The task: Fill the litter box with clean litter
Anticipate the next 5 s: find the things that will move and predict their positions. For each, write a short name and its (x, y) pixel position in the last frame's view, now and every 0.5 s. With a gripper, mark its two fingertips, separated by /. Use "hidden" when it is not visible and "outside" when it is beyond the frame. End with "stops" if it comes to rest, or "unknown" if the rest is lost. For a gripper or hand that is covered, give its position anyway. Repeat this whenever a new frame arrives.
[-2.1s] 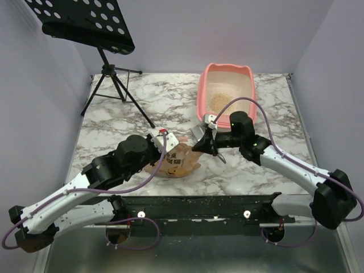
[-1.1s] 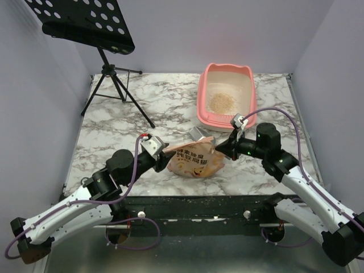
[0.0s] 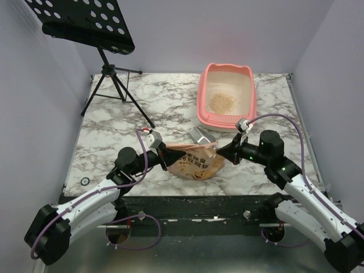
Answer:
orange cat litter bag: (195, 161) (187, 162) (185, 162) (184, 163) (185, 169) (186, 177) (187, 184) (189, 185) (188, 184) (187, 183) (185, 183)
robot's left gripper: (186, 152)/(186, 152) (171, 154)/(171, 154) (169, 154)/(169, 154) (169, 155)/(169, 155) (170, 159)/(170, 159) (173, 178)/(173, 178) (171, 191)/(171, 191) (170, 193)/(170, 193) (170, 188)/(170, 188) stops
robot's right gripper: (218, 150)/(218, 150) (213, 154)/(216, 148) (206, 154)/(209, 147) (204, 151)/(204, 151) (211, 165)/(211, 165) (212, 181)/(212, 181) (214, 186)/(214, 186) (211, 156)/(214, 152) (197, 184)/(198, 176) (194, 192)/(194, 182) (196, 195)/(195, 184)

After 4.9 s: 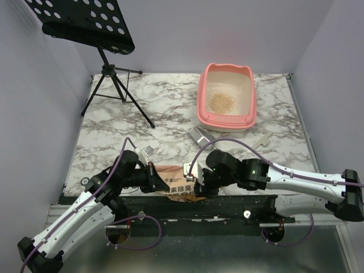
orange cat litter bag: (185, 183) (184, 182) (189, 172) (191, 166) (192, 167) (192, 167) (196, 168) (188, 159) stops
robot's left gripper: (170, 188)/(170, 188) (170, 185)/(170, 185) (153, 148)/(156, 149) (180, 158)/(184, 162) (187, 163)/(190, 174) (189, 164)/(192, 176) (195, 167)/(195, 167) (184, 155)/(184, 155) stops
robot's right gripper: (195, 196)/(195, 185) (198, 187)/(198, 187) (198, 178)/(198, 178) (202, 173)/(202, 173) (203, 173)/(203, 173) (202, 174)/(202, 174) (206, 170)/(206, 170) (196, 157)/(196, 157) (201, 157)/(205, 149) (210, 156)/(214, 147) (206, 157)/(206, 157)

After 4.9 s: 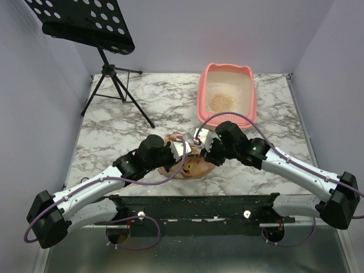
pale bag sealing clip: (262, 140) (262, 140) (262, 140) (262, 140) (262, 140) (262, 140) (262, 140) (262, 140) (262, 140) (263, 140) (264, 123)
robot's left gripper: (183, 157)/(183, 157) (178, 150)/(181, 158) (175, 151)/(177, 156) (176, 156)/(176, 156) (175, 154)/(175, 154) (175, 154)/(175, 154) (175, 153)/(175, 153) (175, 153)/(175, 153) (175, 153)/(175, 153) (175, 152)/(175, 153) (179, 141)/(184, 149)
robot's right gripper: (205, 160)/(207, 154) (208, 160)/(208, 160) (209, 159)/(209, 159) (210, 158)/(211, 157) (233, 123)/(248, 121) (265, 131)/(274, 140) (269, 138)/(274, 145) (266, 137)/(270, 143) (265, 141)/(267, 144) (266, 138)/(266, 138) (272, 128)/(272, 128)

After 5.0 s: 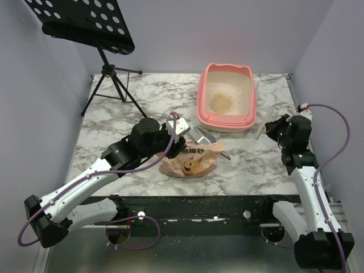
pale bag sealing clip: (264, 123) (225, 123) (208, 129) (202, 131) (199, 133) (196, 135) (195, 137) (193, 142) (193, 143) (191, 143) (202, 133)
robot's left gripper: (182, 138)/(187, 147) (194, 126)/(198, 132) (197, 123)/(199, 128) (193, 121)/(195, 126) (191, 119)/(193, 124) (192, 122)/(192, 122) (190, 128)/(190, 128) (189, 133)/(189, 133) (189, 134)/(189, 134) (189, 131)/(189, 139) (176, 132)/(182, 141)
robot's right gripper: (267, 124)/(267, 124) (231, 123)/(231, 123) (214, 129)/(214, 129) (208, 131)/(208, 131) (205, 132)/(205, 132) (202, 133)/(202, 133) (206, 137)/(210, 127) (201, 142)/(204, 132) (199, 147)/(199, 136) (197, 142)/(197, 142) (208, 131)/(208, 131)

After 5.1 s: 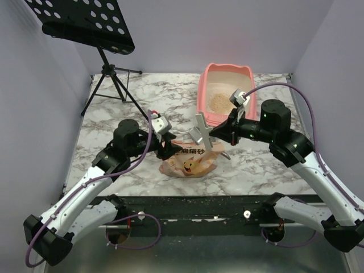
orange cat litter bag: (189, 159) (190, 160) (190, 160) (191, 161) (190, 161) (189, 160) (188, 160) (186, 160) (184, 160) (182, 160) (182, 157)
pale bag sealing clip: (204, 131) (209, 138) (205, 139) (199, 135) (195, 137) (196, 141) (197, 146) (196, 151) (195, 153) (192, 149) (193, 150)
robot's left gripper: (177, 136)/(182, 147) (177, 145)/(182, 154) (179, 151)/(179, 151) (179, 152)/(179, 152) (179, 152)/(179, 152) (178, 149)/(178, 149) (177, 148)/(177, 148) (176, 148)/(176, 148) (175, 148)/(175, 148) (173, 147)/(173, 147) (166, 135)/(178, 147)
robot's right gripper: (211, 131)/(211, 131) (216, 139)/(216, 139) (211, 140)/(211, 140) (203, 133)/(203, 133) (199, 135)/(199, 135) (200, 140)/(200, 140) (204, 142)/(204, 142) (203, 149)/(203, 149) (201, 150)/(201, 150) (200, 158)/(202, 147) (200, 140)/(210, 121)

